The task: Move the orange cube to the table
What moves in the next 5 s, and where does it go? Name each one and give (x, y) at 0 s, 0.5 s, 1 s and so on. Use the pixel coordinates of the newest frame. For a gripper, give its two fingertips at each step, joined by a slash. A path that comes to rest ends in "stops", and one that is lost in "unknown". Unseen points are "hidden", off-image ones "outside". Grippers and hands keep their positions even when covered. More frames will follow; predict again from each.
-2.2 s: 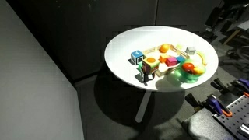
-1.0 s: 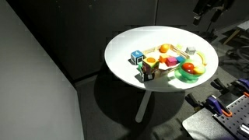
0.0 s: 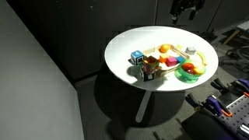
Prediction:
gripper: (191, 20)/(175, 24) (187, 20)/(174, 24) (187, 20)/(174, 24) (186, 23)/(173, 27) (183, 30)/(170, 34) (177, 37)/(166, 40) (174, 43)/(164, 46) (172, 47)/(163, 51) (171, 47)/(162, 50) (171, 48)/(162, 52) (169, 50)/(160, 53)

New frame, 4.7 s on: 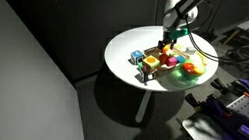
orange cube: (164, 58) (164, 58) (164, 58) (164, 58) (164, 58) (164, 59) (164, 58) (165, 54) (170, 49) (177, 46) (185, 46)
gripper: (171, 49)/(162, 53) (168, 50)/(159, 54) (166, 52)/(158, 56) (166, 53)/(157, 57) (167, 54)/(159, 58) (168, 56)/(160, 60) (167, 57)/(162, 59) (168, 53)/(164, 56) (172, 48)/(167, 50) (180, 45)/(175, 46) (189, 45)/(183, 46)

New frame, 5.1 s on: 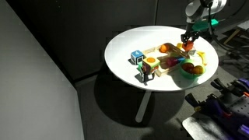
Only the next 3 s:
orange cube: (188, 46) (194, 50) (197, 56) stops
gripper: (191, 45)/(185, 47) (199, 49)/(193, 50) (202, 50)/(194, 53) (203, 49)/(192, 52) (200, 46)/(190, 49) (198, 44)/(188, 47) (199, 43)/(188, 47)

